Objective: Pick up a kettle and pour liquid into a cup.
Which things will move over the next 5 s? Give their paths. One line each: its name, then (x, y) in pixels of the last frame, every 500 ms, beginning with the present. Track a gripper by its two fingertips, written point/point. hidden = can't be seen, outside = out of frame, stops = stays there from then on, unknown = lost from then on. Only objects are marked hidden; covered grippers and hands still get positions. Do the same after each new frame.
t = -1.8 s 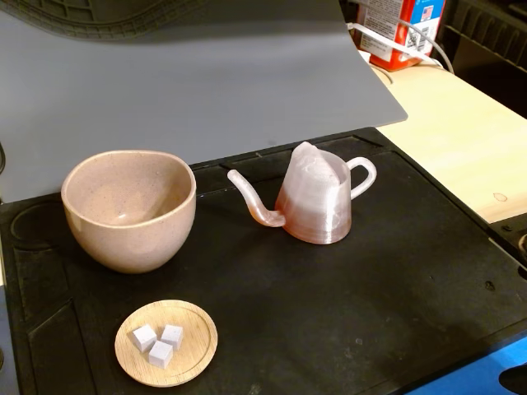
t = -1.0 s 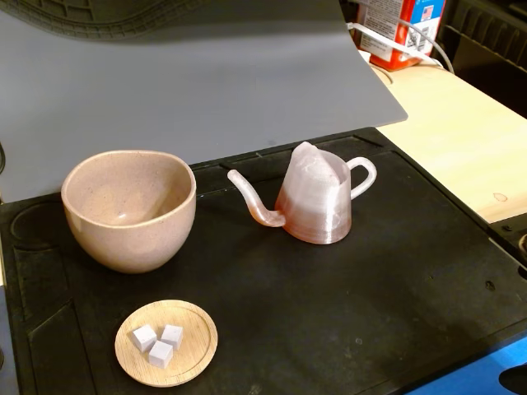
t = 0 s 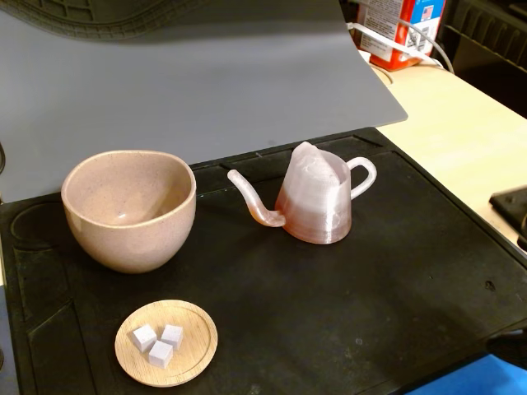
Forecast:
gripper: (511, 348)/(510, 348) (455, 218)/(454, 218) (444, 174)/(443, 174) (410, 164)/(407, 165) (405, 131)/(384, 140) (387, 132)/(367, 144) (350, 141)/(326, 158) (357, 158)/(334, 173) (365, 156)/(343, 170) (356, 153)/(333, 167) (350, 150)/(328, 166)

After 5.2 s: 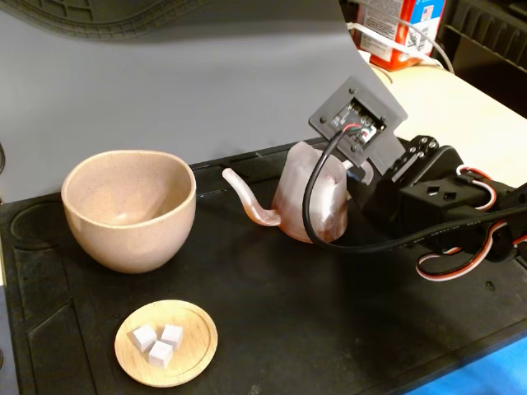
translucent pink kettle: (307, 195) (307, 195) (306, 195) (307, 195) (306, 193) (306, 193) (307, 170) (295, 147) (274, 143) (273, 123) (265, 118)
gripper: (350, 145)/(328, 161) (358, 138)/(335, 154) (353, 137)/(332, 152) (361, 143)/(348, 152) (363, 143)/(360, 145) (362, 141)/(359, 143) (368, 114)/(365, 116) (360, 93)/(356, 95) (332, 90)/(329, 93) (333, 61)/(330, 64) (319, 49)/(316, 52)

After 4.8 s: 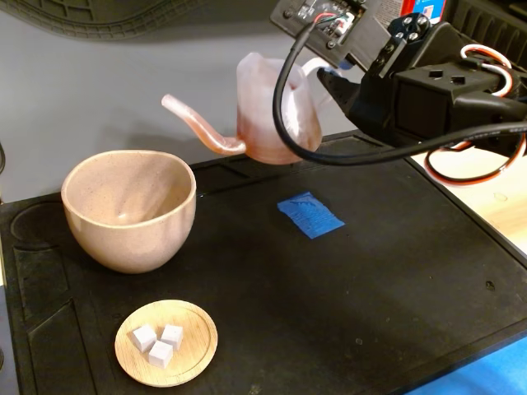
translucent pink kettle: (273, 113) (254, 125) (260, 107) (264, 108) (268, 110) (270, 110) (269, 86) (299, 105) (313, 134) (314, 172) (319, 186)
gripper: (326, 46)/(322, 49) (298, 39)/(295, 43) (296, 12)/(294, 16) (295, 11)/(294, 16) (295, 11)/(294, 16) (295, 11)/(294, 16) (325, 10)/(322, 14) (364, 57)/(361, 60) (380, 97)/(377, 99) (375, 117)/(372, 119) (371, 134)/(368, 136)

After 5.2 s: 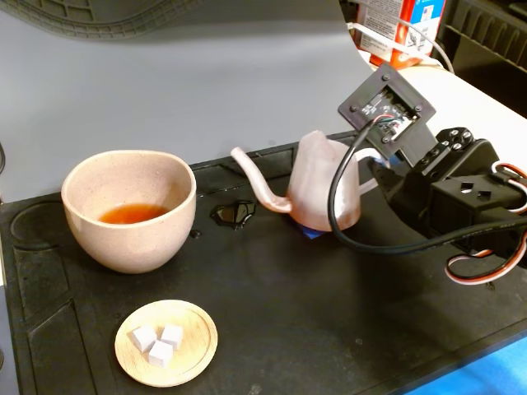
gripper: (378, 130)/(375, 132) (370, 135)/(367, 137) (369, 135)/(367, 137) (369, 134)/(367, 136) (368, 133)/(355, 145) (363, 134)/(345, 150) (362, 145)/(343, 162) (406, 105)/(401, 109) (470, 32)/(470, 32) (489, 99)/(488, 99) (484, 240)/(483, 240)

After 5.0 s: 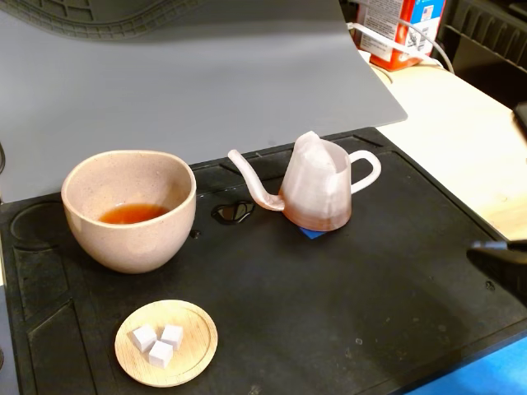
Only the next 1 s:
gripper: (487, 259)/(486, 259) (521, 366)/(521, 366) outside

